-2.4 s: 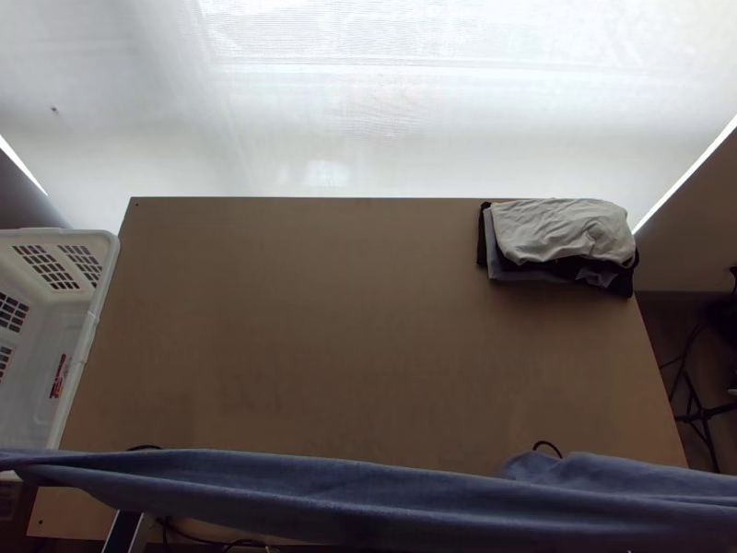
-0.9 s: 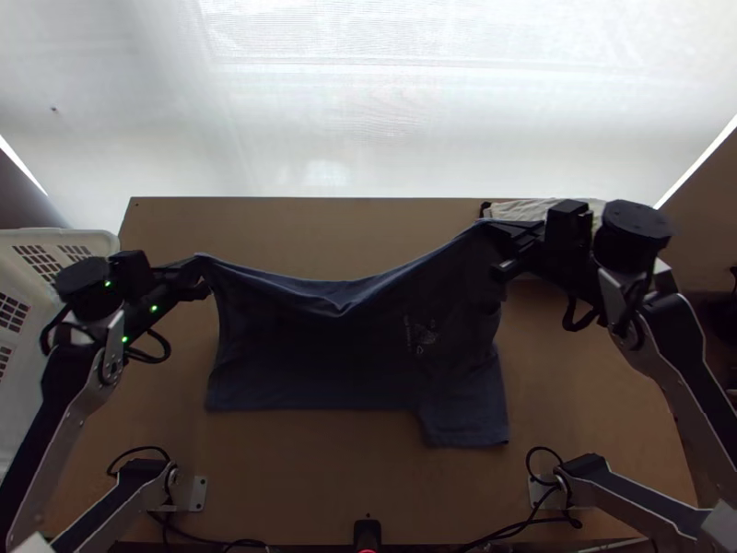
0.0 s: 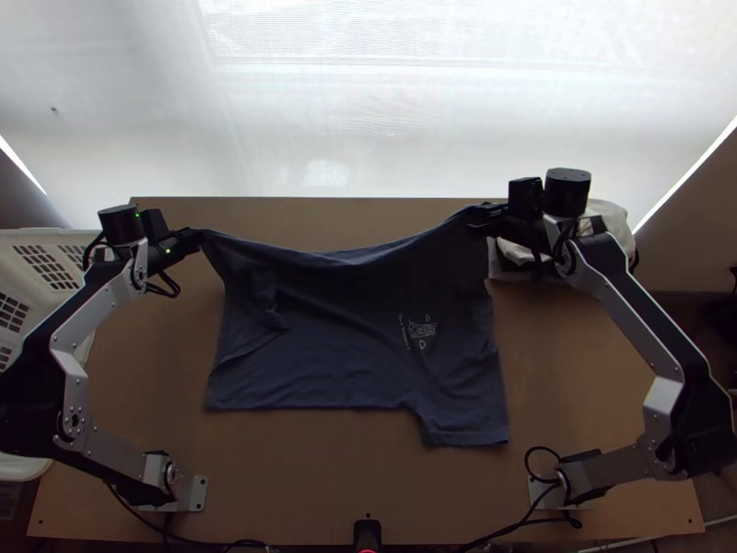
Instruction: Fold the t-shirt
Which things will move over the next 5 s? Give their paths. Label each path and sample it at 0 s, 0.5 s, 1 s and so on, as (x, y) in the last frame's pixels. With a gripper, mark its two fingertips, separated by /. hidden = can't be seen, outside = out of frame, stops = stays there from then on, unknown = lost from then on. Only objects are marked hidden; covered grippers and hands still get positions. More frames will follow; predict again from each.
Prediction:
robot's left gripper: (206, 236)/(206, 236) (204, 230)/(204, 230) (213, 226)/(213, 226) (216, 236)/(216, 236) (216, 249)/(216, 249) (209, 259)/(209, 259) (201, 268)/(201, 268) (203, 286)/(203, 286) (202, 289)/(221, 287) (192, 311)/(224, 305) (197, 328)/(229, 325)
robot's right gripper: (467, 208)/(467, 208) (463, 203)/(464, 203) (457, 201)/(457, 201) (458, 211)/(458, 211) (465, 222)/(466, 222) (475, 236)/(475, 236) (483, 249)/(483, 249) (486, 265)/(486, 265) (470, 284)/(496, 279) (478, 332)/(515, 327) (472, 370)/(503, 364)

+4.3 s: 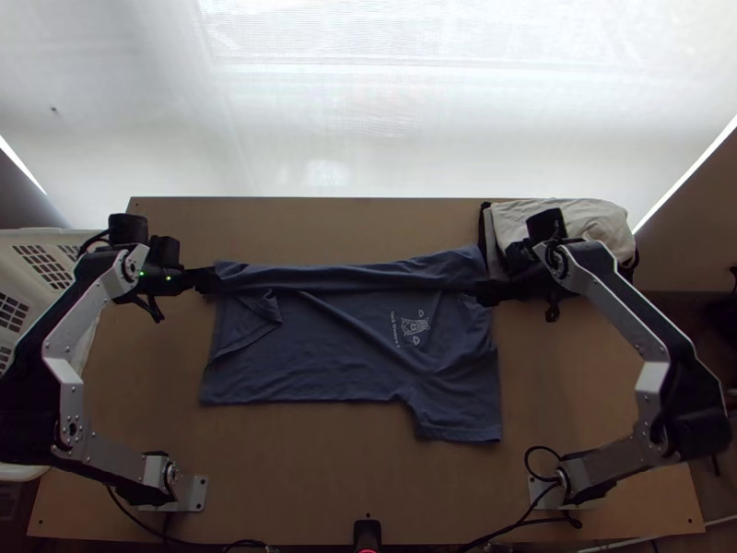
blue t-shirt: (358, 338) (358, 338) (358, 338) (358, 338) (358, 337) (359, 336) (361, 335) (362, 333) (363, 330) (362, 319) (358, 306)
robot's left gripper: (193, 290)/(224, 287) (197, 330)/(229, 325) (192, 324)/(225, 322) (187, 327)/(218, 322) (191, 382)/(219, 379) (191, 402)/(220, 402) (202, 396)/(215, 397) (206, 383)/(206, 383) (200, 371)/(200, 371) (198, 342)/(198, 342) (197, 325)/(197, 325)
robot's right gripper: (475, 302)/(511, 296) (474, 366)/(507, 361) (473, 366)/(504, 360) (474, 368)/(478, 367) (482, 365)/(483, 365) (489, 361)/(490, 361) (492, 362)/(492, 362) (496, 360)/(496, 360) (505, 371)/(506, 371) (503, 341)/(503, 341) (495, 313)/(496, 313)

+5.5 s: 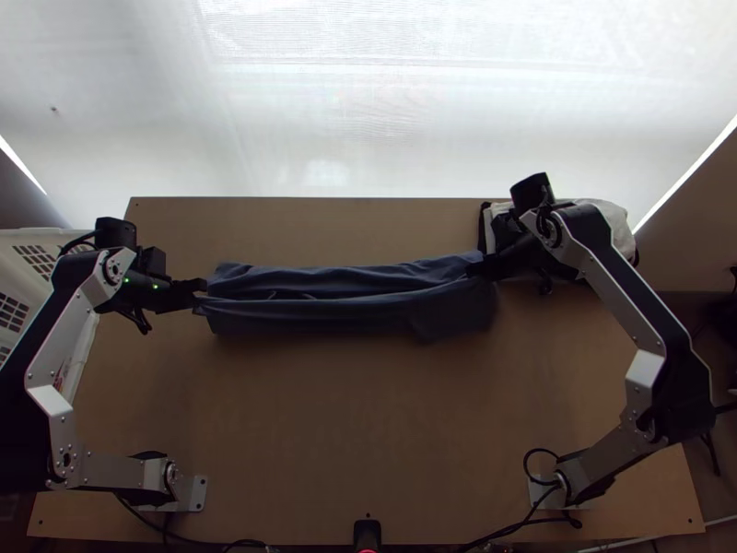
robot's left gripper: (199, 307)/(199, 307) (199, 304)/(199, 304) (200, 299)/(200, 299) (213, 292)/(214, 292) (193, 292)/(228, 286) (168, 310)/(201, 297) (176, 317)/(205, 303) (193, 309)/(217, 293) (210, 305)/(232, 290) (220, 305)/(243, 292) (234, 294)/(234, 294)
robot's right gripper: (483, 276)/(483, 276) (470, 269)/(471, 269) (472, 259)/(473, 258) (469, 256)/(469, 256) (430, 247)/(468, 234) (330, 293)/(360, 268) (320, 314)/(348, 292) (326, 317)/(354, 296) (330, 315)/(357, 295) (331, 312)/(359, 292) (334, 307)/(362, 287)

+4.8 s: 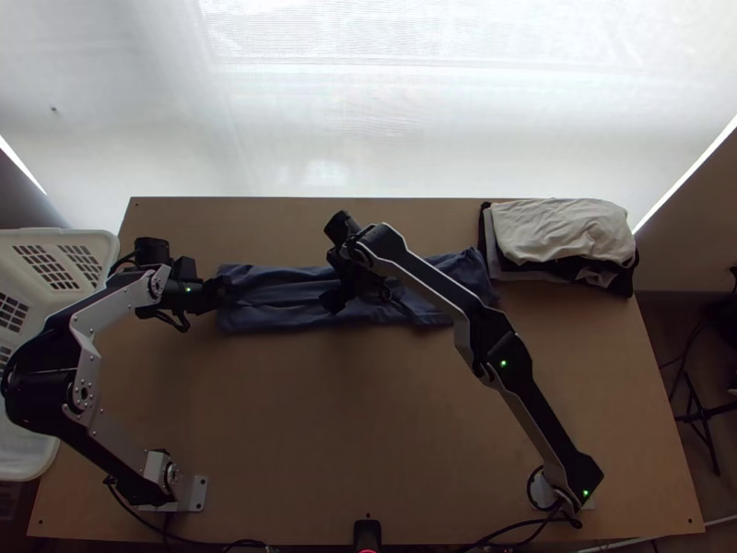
blue t-shirt: (356, 295) (337, 295) (319, 297) (313, 295) (325, 292) (341, 290) (356, 288) (370, 288) (377, 291) stops
robot's left gripper: (233, 303)/(241, 299) (213, 294)/(213, 294) (185, 306)/(185, 306) (183, 287)/(183, 287) (226, 273)/(226, 273) (293, 257)/(293, 257) (345, 260)/(345, 260) (385, 276)/(385, 276) (417, 292)/(417, 292) (412, 281)/(441, 285) (359, 255)/(390, 258)
robot's right gripper: (333, 310)/(360, 290) (335, 281)/(366, 262) (365, 254)/(399, 237) (371, 254)/(405, 237) (378, 254)/(412, 238) (400, 262)/(434, 249) (453, 279)/(490, 271) (480, 296)/(517, 290) (483, 304)/(521, 299) (482, 309)/(519, 303) (441, 287)/(474, 282)

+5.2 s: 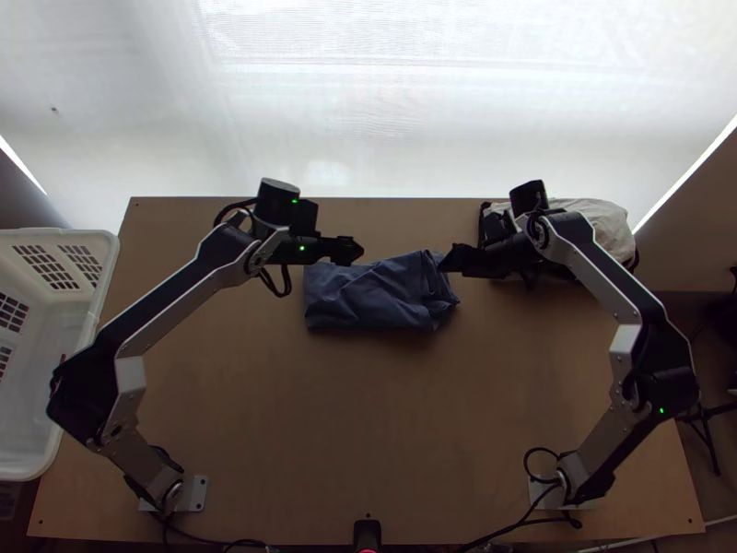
blue t-shirt: (379, 294) (379, 294) (379, 294) (377, 294) (386, 288) (442, 254) (499, 226) (535, 199) (542, 202) (546, 210) (561, 211)
robot's left gripper: (335, 253)/(366, 256) (310, 252)/(344, 256) (305, 256)/(339, 260) (303, 256)/(337, 260) (298, 252)/(333, 255) (296, 251)/(330, 254) (297, 251)/(331, 255) (297, 256)/(331, 261) (300, 258)/(333, 264) (302, 250)/(336, 256) (305, 246)/(339, 252)
robot's right gripper: (435, 269)/(463, 274) (438, 270)/(459, 280) (429, 282)/(449, 287) (404, 287)/(424, 289) (402, 289)/(404, 288) (437, 251)/(440, 249) (502, 218)/(505, 217) (544, 183)/(547, 182) (547, 183)/(550, 182) (563, 202)/(565, 201) (593, 206)/(596, 205)

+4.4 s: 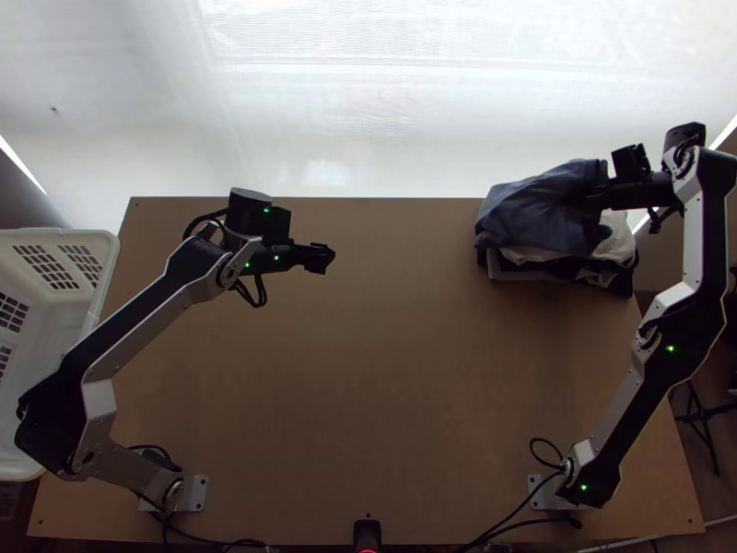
blue t-shirt: (544, 210) (558, 210) (566, 212) stops
robot's left gripper: (302, 252)/(336, 258) (304, 247)/(338, 253) (306, 245)/(339, 251) (302, 243)/(335, 248) (299, 242)/(333, 247) (289, 247)/(323, 251) (283, 248)/(317, 251) (281, 247)/(315, 249) (276, 247)/(310, 248) (275, 249)/(309, 250) (270, 249)/(304, 249)
robot's right gripper: (558, 199)/(560, 198) (588, 206)/(591, 206) (590, 209)/(613, 204) (611, 194)/(647, 187) (592, 168)/(629, 161) (578, 188)/(612, 187) (588, 199)/(622, 201) (535, 183)/(570, 170) (501, 237)/(528, 221) (495, 231)/(521, 212) (493, 228)/(514, 212)

